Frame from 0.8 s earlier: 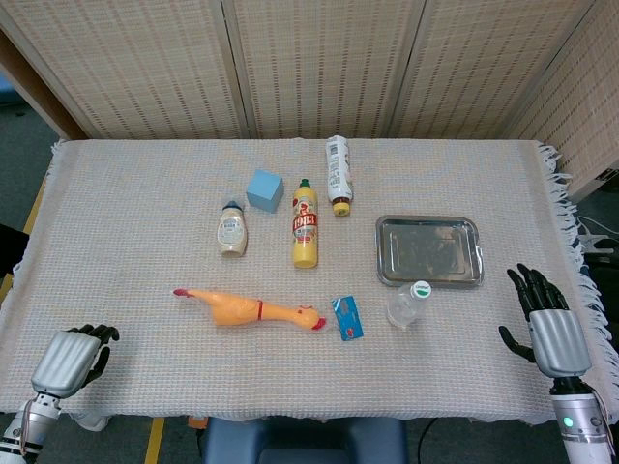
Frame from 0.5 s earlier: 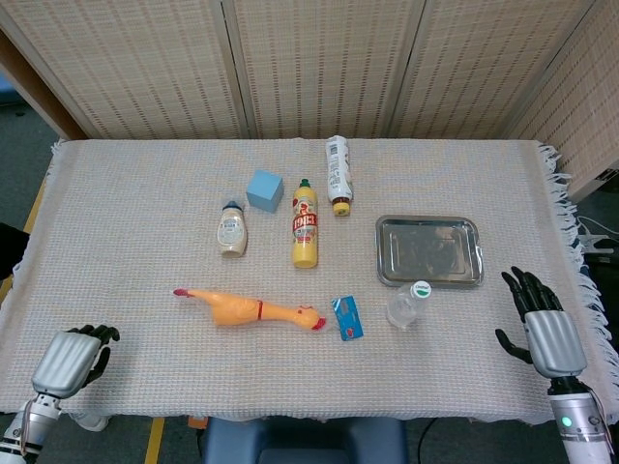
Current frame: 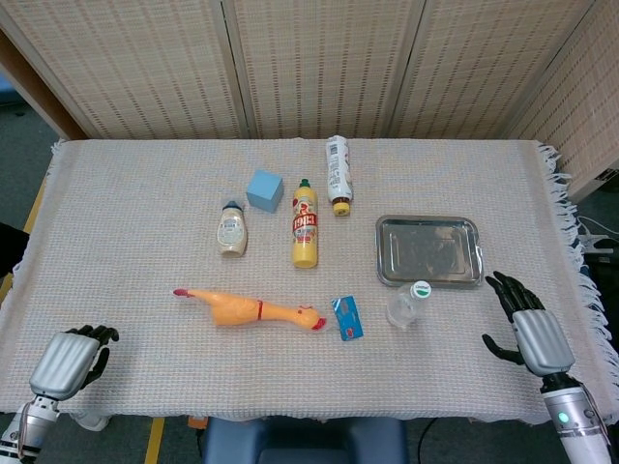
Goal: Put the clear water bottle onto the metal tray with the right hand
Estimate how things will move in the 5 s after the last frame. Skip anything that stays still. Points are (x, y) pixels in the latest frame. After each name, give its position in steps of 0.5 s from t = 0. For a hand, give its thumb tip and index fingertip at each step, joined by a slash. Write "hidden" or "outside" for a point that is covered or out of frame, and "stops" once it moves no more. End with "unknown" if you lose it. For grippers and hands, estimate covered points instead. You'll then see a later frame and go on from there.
clear water bottle: (407, 304) (407, 304) (407, 304) (403, 301) (413, 294) (419, 282) (414, 278) (415, 274) (437, 259) (433, 271) (423, 274)
right robot hand: (485, 336)/(486, 277) (446, 337)/(446, 277) (413, 323)/(410, 265) (394, 315)/(392, 257) (400, 300)/(400, 269) (405, 289)/(406, 263) (403, 285)/(403, 260) (407, 280)/(407, 256) (428, 283)/(424, 252) (423, 287)/(421, 259) (411, 283)/(412, 257)

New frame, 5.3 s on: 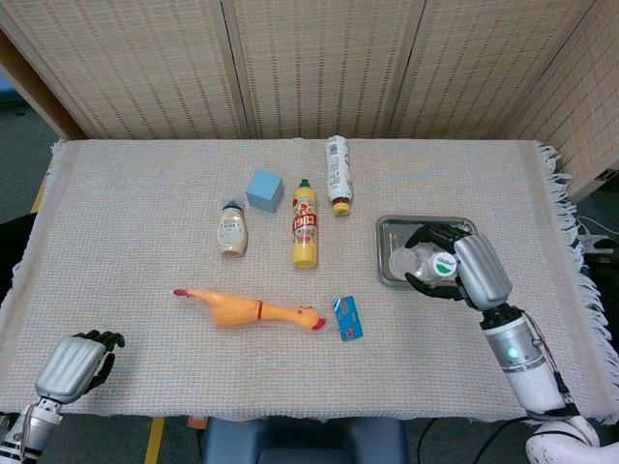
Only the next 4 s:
clear water bottle: (419, 263) (431, 261) (425, 262) (435, 258) (438, 248) (434, 245) stops
right robot hand: (406, 275)/(406, 246) (419, 270)/(420, 245) (412, 272)/(413, 245) (423, 265)/(424, 242) (430, 252)/(431, 230) (431, 248)/(433, 220) (438, 255)/(443, 198) (459, 261)/(462, 205) (478, 271)/(482, 215)

